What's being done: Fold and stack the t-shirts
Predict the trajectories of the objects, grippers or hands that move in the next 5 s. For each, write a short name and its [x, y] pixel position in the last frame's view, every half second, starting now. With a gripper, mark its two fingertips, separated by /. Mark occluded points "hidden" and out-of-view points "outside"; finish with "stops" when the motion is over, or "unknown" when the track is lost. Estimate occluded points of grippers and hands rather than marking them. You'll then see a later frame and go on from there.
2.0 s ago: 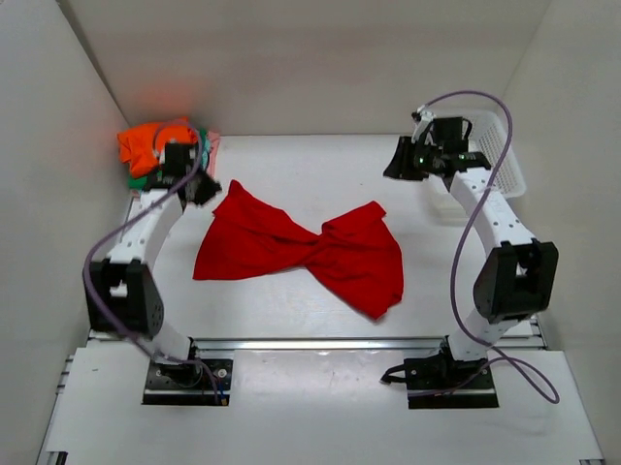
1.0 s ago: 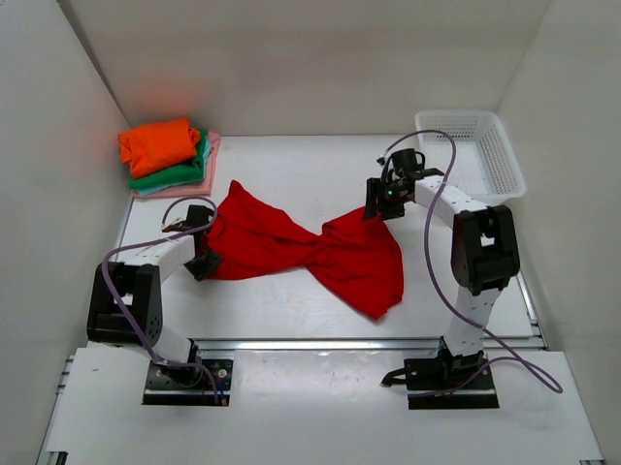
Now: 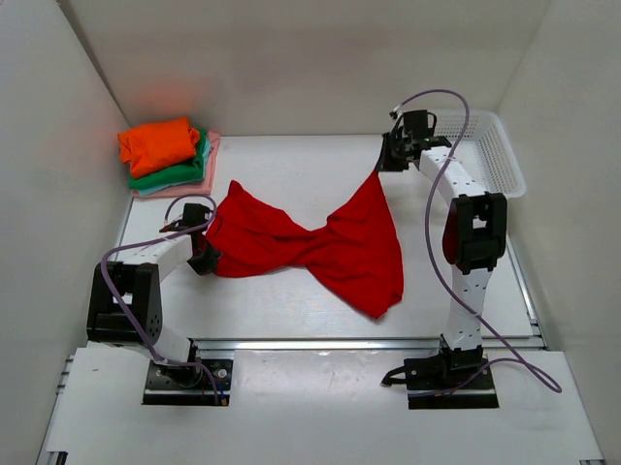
red t-shirt: [310, 244] [310, 243] [310, 243] [311, 243] [312, 240] [332, 208] [323, 214] [320, 216] stops
robot's left gripper: [214, 269]/[214, 269] [216, 271]/[216, 271] [217, 272]/[217, 272] [217, 272]/[217, 272] [218, 270]/[218, 270] [226, 238]/[226, 238] [225, 247]/[225, 247] [225, 253]/[225, 253] [226, 260]/[226, 260] stops
robot's right gripper: [376, 170]/[378, 170] [378, 170]/[381, 170] [372, 192]/[386, 192] [372, 203]/[383, 202] [376, 195]/[379, 195] [415, 157]/[418, 158] [408, 173]/[413, 173] [397, 181]/[413, 181] [384, 207]/[401, 207] [382, 210]/[391, 210] [390, 197]/[392, 197]

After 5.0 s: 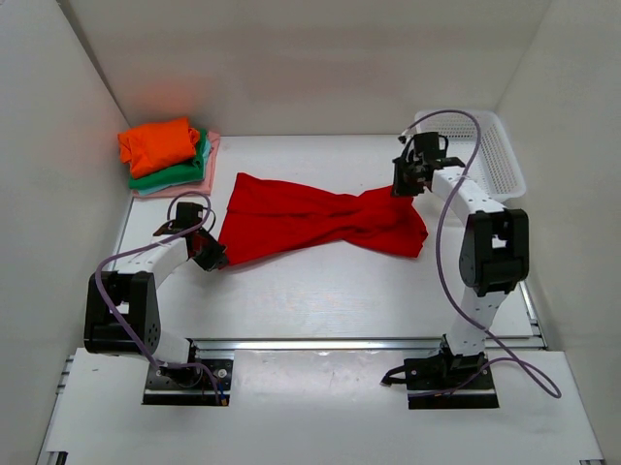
red t-shirt: [318, 218] [318, 218] [316, 219] [341, 199] [319, 157] [326, 166] [309, 185] [327, 122] [316, 199] [319, 245] [308, 164]
robot's left gripper: [227, 261]/[227, 261] [227, 261]/[227, 261] [228, 263]/[228, 263] [224, 189]/[224, 189] [193, 76]/[193, 76] [188, 62]/[188, 62] [226, 109]/[226, 109] [203, 88]/[203, 88] [229, 270]/[229, 270] [226, 248]/[226, 248] [205, 100]/[205, 100]
robot's right gripper: [392, 195]/[394, 195] [382, 210]/[398, 210] [380, 222]/[382, 222] [410, 144]/[413, 144] [461, 86]/[465, 85] [475, 60]/[479, 59] [407, 104]/[409, 105] [442, 73]/[445, 73] [412, 235]/[415, 235] [399, 225]/[402, 225] [433, 97]/[436, 97]

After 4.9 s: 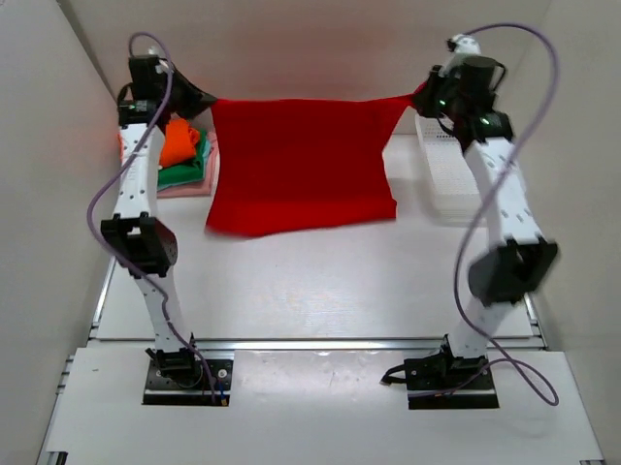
red t-shirt: [303, 161] [344, 184] [326, 205] [312, 196] [305, 240] [307, 249] [309, 252] [309, 252] [309, 252] [309, 252] [302, 236]
robot's left gripper: [214, 100]/[214, 100] [225, 192]/[225, 192] [226, 180]/[226, 180] [186, 74]/[186, 74] [230, 302]/[230, 302] [228, 296]/[228, 296] [228, 296]/[228, 296] [228, 297]/[228, 297] [229, 295]/[229, 295] [229, 296]/[229, 296] [226, 274]/[226, 274]
robot's right gripper: [415, 97]/[418, 97] [438, 181]/[441, 181] [420, 167]/[423, 167] [423, 84]/[426, 83] [404, 280]/[415, 279] [394, 285]/[412, 287] [399, 282]/[418, 282] [404, 283]/[406, 283] [408, 278]/[411, 279] [393, 290]/[414, 291] [402, 259]/[405, 259]

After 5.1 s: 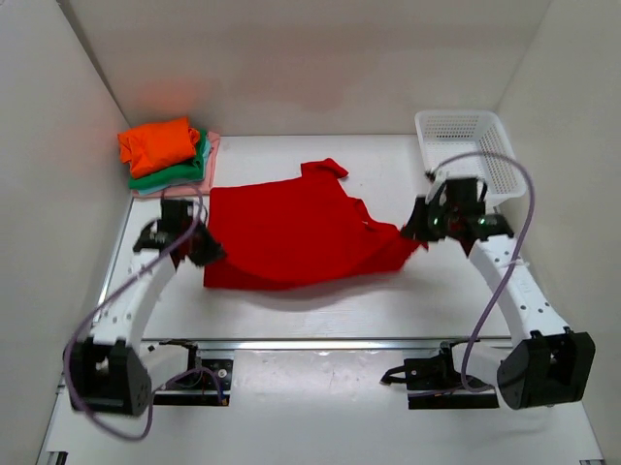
red t-shirt: [300, 232] [303, 138] [307, 132] [307, 164] [313, 102] [313, 149] [305, 182] [297, 138] [308, 175] [310, 223] [313, 175]
robot's left gripper: [224, 253]/[224, 253] [185, 96]/[185, 96] [165, 65]/[165, 65] [194, 88]/[194, 88] [171, 60]/[171, 60] [204, 163]/[204, 163] [193, 124]/[193, 124] [179, 79]/[179, 79] [211, 178]/[211, 178] [220, 270]/[220, 270] [198, 129]/[198, 129]
robot's right gripper: [403, 234]/[405, 234] [432, 80]/[435, 80] [454, 67]/[457, 67] [416, 77]/[419, 76] [456, 34]/[459, 33] [440, 144]/[444, 144] [430, 100]/[433, 99] [422, 56]/[425, 56] [429, 152]/[432, 152] [421, 236]/[424, 237] [398, 111]/[401, 111]

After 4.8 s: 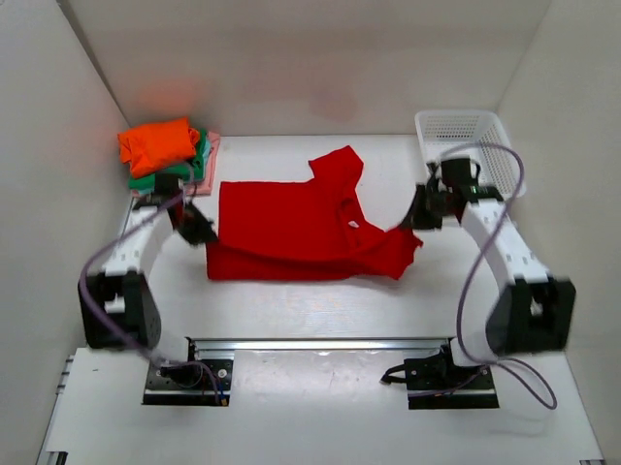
red t-shirt: [305, 226] [325, 99] [320, 193] [305, 184] [312, 189] [315, 221] [308, 189] [318, 173] [321, 200] [302, 181] [296, 148]
robot's left gripper: [217, 235]/[217, 235] [167, 90]/[167, 90] [211, 225]/[211, 225] [199, 128]/[199, 128] [180, 110]/[180, 110] [221, 285]/[221, 285] [210, 178]/[210, 178] [179, 114]/[179, 114] [211, 229]/[211, 229] [205, 102]/[205, 102] [168, 65]/[168, 65]
robot's right gripper: [400, 224]/[403, 225] [451, 85]/[455, 84] [425, 197]/[428, 198] [410, 108]/[412, 108] [463, 117]/[466, 117] [433, 236]/[436, 237] [409, 162]/[411, 163] [469, 137]/[472, 138] [415, 225]/[418, 225] [376, 137]/[379, 136] [445, 88]/[450, 85]

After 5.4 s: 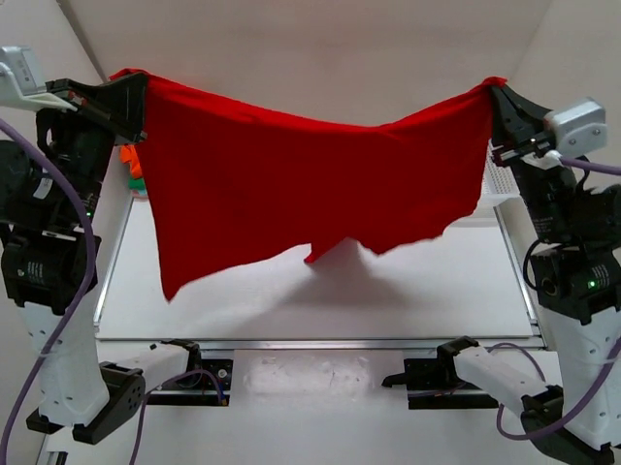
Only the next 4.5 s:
red t-shirt: [309, 176] [301, 203] [306, 150] [310, 119] [308, 198] [317, 246] [316, 238] [326, 172] [320, 160] [312, 219]
robot's left gripper: [142, 69]/[142, 69] [196, 73]/[196, 73] [176, 51]/[176, 51] [186, 103]/[186, 103] [191, 214]/[191, 214] [208, 262]/[208, 262] [204, 258]/[204, 258] [197, 67]/[197, 67] [214, 204]/[214, 204] [221, 261]/[221, 261]
robot's right gripper: [484, 79]/[490, 76] [414, 72]/[417, 70] [427, 24]/[431, 21] [421, 102]/[424, 100] [414, 195]/[417, 193] [413, 253]/[415, 252] [403, 248]/[405, 247] [447, 53]/[450, 51] [406, 199]/[408, 198] [400, 269]/[402, 269]

